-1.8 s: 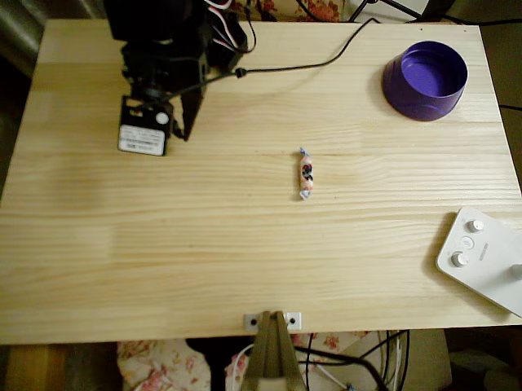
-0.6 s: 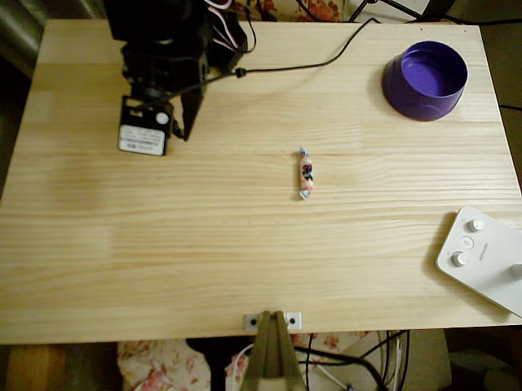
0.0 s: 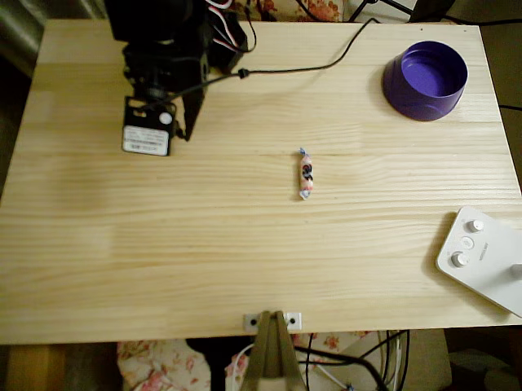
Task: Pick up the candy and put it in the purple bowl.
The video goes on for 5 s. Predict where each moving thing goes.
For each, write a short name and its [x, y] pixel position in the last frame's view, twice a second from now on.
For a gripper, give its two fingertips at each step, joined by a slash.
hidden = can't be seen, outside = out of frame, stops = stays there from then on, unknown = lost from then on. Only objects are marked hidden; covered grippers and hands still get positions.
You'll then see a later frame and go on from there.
gripper: [186, 140]/[186, 140] [186, 140]/[186, 140] [185, 140]/[185, 140] [185, 140]/[185, 140] [185, 140]/[185, 140] [184, 140]/[184, 140] [163, 134]/[163, 134] [220, 116]/[220, 116] [281, 112]/[281, 112] [312, 123]/[312, 123] [339, 152]/[339, 152]

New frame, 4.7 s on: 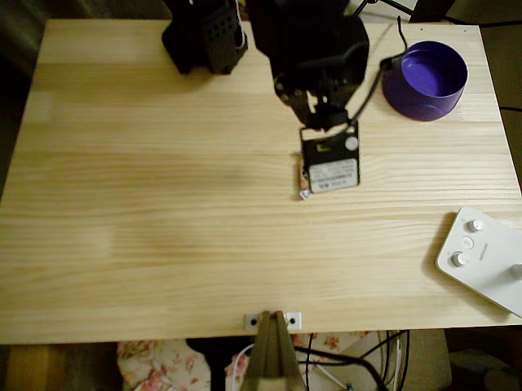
wrapped candy: [306, 173] [306, 173] [306, 173] [306, 173] [306, 173] [308, 175] [311, 176] [311, 176] [306, 177] [297, 174] [321, 143]
gripper: [323, 132]/[323, 132] [337, 163]/[337, 163] [327, 163]/[316, 164] [324, 151]/[293, 153] [332, 163]/[301, 164] [326, 171]/[297, 172] [322, 170]/[299, 170] [320, 173]/[309, 173] [312, 176]/[305, 176] [304, 173]/[297, 172] [329, 139]/[320, 140]

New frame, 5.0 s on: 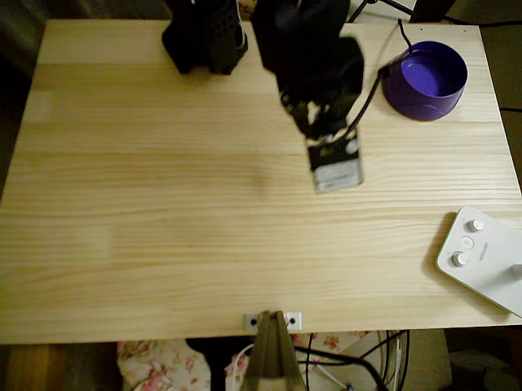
wrapped candy: [321, 143] [394, 56] [462, 2] hidden [475, 21] [474, 23] [463, 35] [439, 63] [431, 73] stops
gripper: [329, 139]/[320, 140] [391, 53]/[383, 60] [448, 0]/[441, 10] outside [478, 19]/[474, 28] [482, 15]/[478, 24] [477, 23]/[474, 31] [480, 27]/[474, 45] [476, 36]/[468, 56] [456, 57]/[451, 69] [416, 92]/[413, 95]

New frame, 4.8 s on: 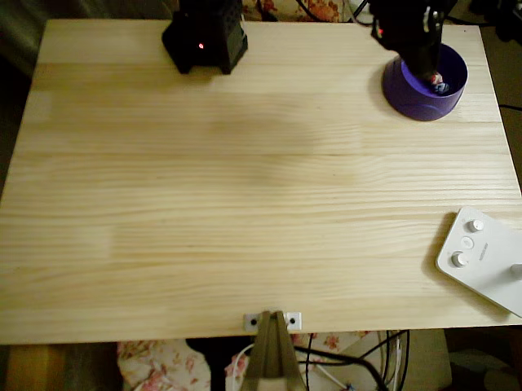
gripper: [438, 72]/[436, 75] [342, 125]/[339, 128] [236, 143]/[236, 143] [177, 133]/[177, 133] [173, 131]/[173, 131] [186, 139]/[186, 139] stops

